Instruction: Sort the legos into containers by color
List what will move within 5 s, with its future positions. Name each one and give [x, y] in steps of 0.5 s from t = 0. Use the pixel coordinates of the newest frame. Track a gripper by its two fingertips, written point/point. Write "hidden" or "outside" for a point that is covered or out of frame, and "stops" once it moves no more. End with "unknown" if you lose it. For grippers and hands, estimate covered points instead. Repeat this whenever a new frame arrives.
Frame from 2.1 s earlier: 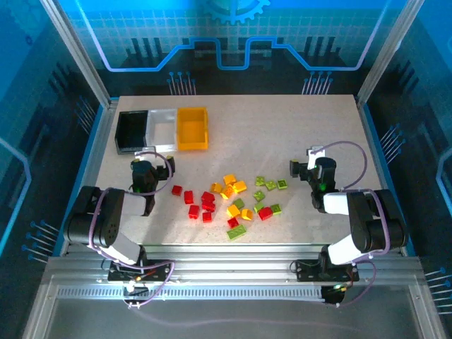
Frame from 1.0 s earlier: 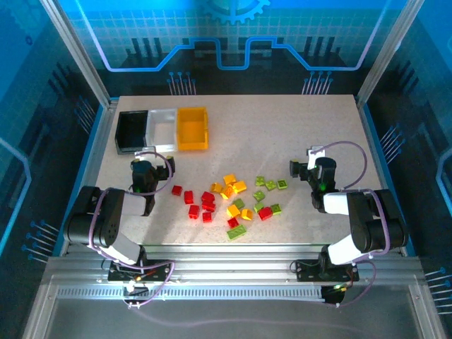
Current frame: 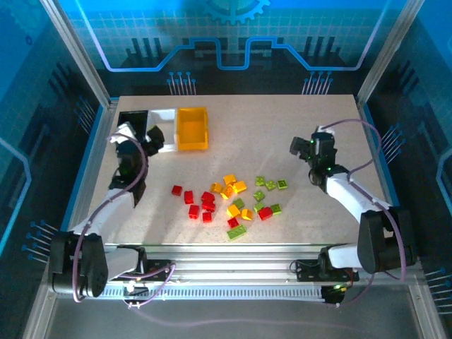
black bin: [131, 131] [131, 131] [133, 131] [142, 134] [170, 141] [193, 144] stops
white bin: [162, 130] [162, 130] [163, 130] [173, 133] [201, 140] [224, 144] stops
yellow bin: [192, 129] [192, 129] [194, 128] [204, 131] [233, 140] [255, 145] stops
robot's left gripper: [131, 140]/[152, 128] [159, 118]/[175, 110] [168, 132]/[182, 129] [181, 135]/[186, 135] [219, 148]/[224, 148] [237, 149]/[242, 149] [233, 146]/[250, 143] [212, 152]/[234, 148] [193, 166]/[211, 158] [192, 167]/[208, 157] [189, 173]/[207, 163]
robot's right gripper: [299, 141]/[323, 149] [281, 145]/[303, 153] [280, 150]/[302, 158] [280, 151]/[302, 159] [278, 151]/[300, 160] [278, 151]/[300, 159] [273, 151]/[294, 158] [271, 163]/[290, 166] [278, 193]/[297, 195] [277, 182]/[292, 184] [283, 183]/[291, 184]

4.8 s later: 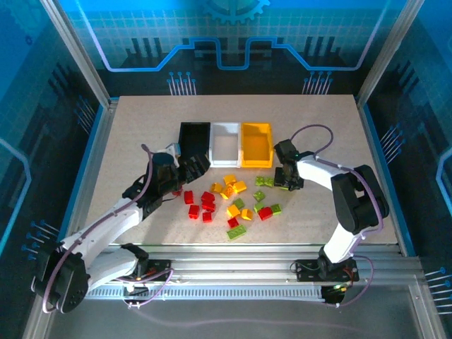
green lego brick: [282, 185] hidden hidden hidden hidden hidden hidden [248, 146] stops
robot's left gripper: [190, 170]/[207, 160] [188, 176]/[206, 166] [183, 182]/[203, 173] [167, 188]/[186, 175] [167, 194]/[180, 182] [169, 195]/[176, 188] [172, 197]/[185, 186] [173, 197]/[180, 191] [173, 174]/[180, 169] [185, 143]/[191, 139] [187, 142]/[203, 134]
robot's right gripper: [280, 183]/[291, 184] [271, 159]/[280, 159] [253, 142]/[264, 142] [247, 145]/[264, 145] [249, 154]/[265, 154] [250, 155]/[267, 155] [251, 155]/[268, 155] [253, 157]/[269, 158] [257, 155]/[273, 156] [260, 159]/[277, 161] [263, 162]/[280, 164]

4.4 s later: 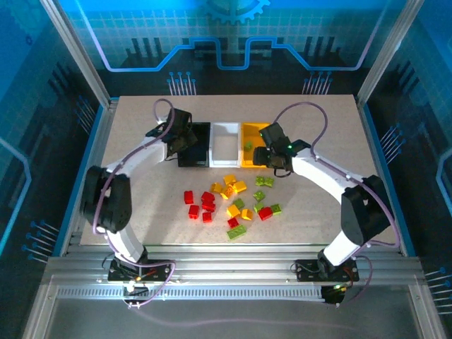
yellow lego brick: [239, 186] [239, 186] [239, 186] [239, 186] hidden hidden [228, 150] [225, 154] stops
robot's left gripper: [182, 142]/[189, 138] [187, 143]/[201, 135] [192, 137]/[214, 128] [181, 182]/[202, 174] [180, 183]/[200, 174] [179, 187]/[199, 178] [176, 190]/[197, 181] [176, 191]/[197, 182] [175, 191]/[196, 182] [175, 195]/[196, 185] [175, 195]/[195, 186]
robot's right gripper: [259, 158]/[276, 160] [262, 162]/[280, 165] [251, 172]/[270, 173] [232, 185]/[248, 181] [235, 187]/[245, 184] [227, 155]/[238, 153] [223, 144]/[236, 142] [230, 148]/[249, 146] [250, 188]/[270, 189] [251, 194]/[268, 195] [254, 191]/[264, 191]

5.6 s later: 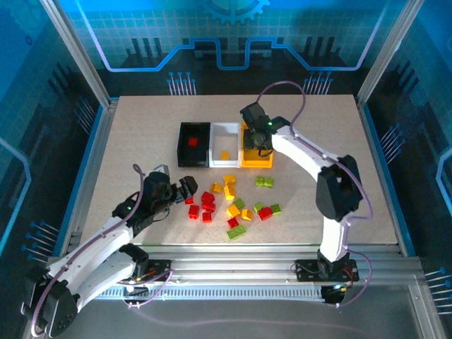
yellow lego brick: [230, 179] [230, 179] [230, 179] hidden hidden hidden hidden hidden [232, 141] stops
robot's left gripper: [173, 193]/[193, 183] [172, 193]/[192, 183] [173, 186]/[193, 177] [208, 183]/[226, 182] [219, 178]/[237, 179] [223, 177]/[234, 179] [223, 167]/[233, 168] [222, 140]/[233, 139] [222, 137]/[245, 134] [215, 163]/[237, 160] [204, 178]/[226, 175]
robot's right gripper: [250, 142]/[260, 143] [248, 138]/[264, 139] [250, 139]/[270, 141] [258, 173]/[278, 174] [265, 174]/[285, 175] [268, 172]/[289, 174] [269, 171]/[289, 174] [270, 173]/[290, 175] [268, 178]/[288, 181] [267, 190]/[285, 193] [265, 181]/[281, 184]

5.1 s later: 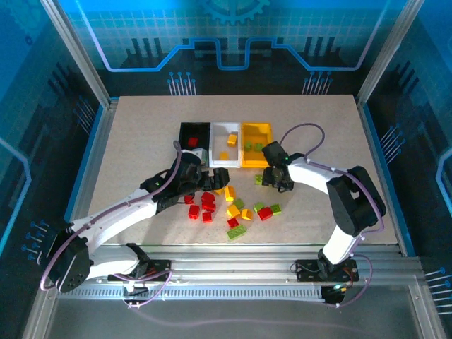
red lego brick: [189, 197] [189, 197] [189, 197] [189, 197] [189, 197] hidden hidden hidden [201, 148] stops
robot's left gripper: [204, 178]/[226, 175] [202, 177]/[224, 174] [196, 177]/[218, 174] [187, 184]/[210, 179] [177, 191]/[194, 185] [182, 202]/[193, 198] [183, 196]/[190, 194] [194, 139]/[200, 136] [189, 144]/[203, 140] [190, 159]/[213, 152] [185, 209]/[204, 208]
robot's right gripper: [269, 181]/[284, 184] [273, 179]/[287, 182] [275, 172]/[283, 173] [253, 142]/[263, 143] [249, 142]/[266, 143] [250, 151]/[266, 153] [252, 153]/[269, 155] [256, 160]/[272, 162] [260, 162]/[277, 165] [262, 163]/[279, 166] [263, 168]/[280, 171]

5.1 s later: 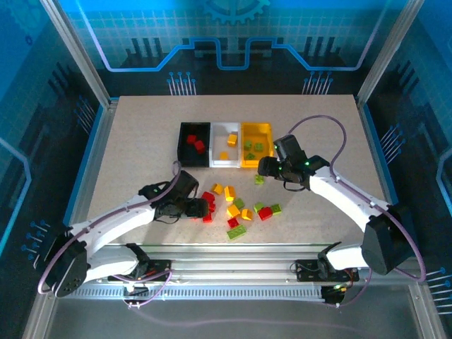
red lego brick: [194, 212] hidden hidden hidden hidden [201, 140] stops
yellow lego brick: [230, 193] [230, 193] [230, 193] [230, 193] [230, 193] [230, 193] [230, 193] hidden hidden hidden [225, 147]
robot's left gripper: [185, 211]/[203, 211] [187, 211]/[200, 212] [189, 209]/[197, 209] [189, 148]/[196, 146] [192, 139]/[201, 136] [189, 139]/[210, 129] [194, 166]/[215, 159] [178, 189]/[199, 181] [176, 189]/[197, 181] [176, 193]/[196, 185] [177, 195]/[198, 187]
robot's right gripper: [263, 168]/[280, 171] [264, 166]/[281, 170] [265, 166]/[282, 169] [266, 166]/[283, 170] [267, 168]/[284, 172] [265, 169]/[282, 173] [229, 184]/[247, 182] [223, 194]/[236, 190] [231, 191]/[240, 189] [223, 143]/[231, 142] [220, 140]/[234, 140]

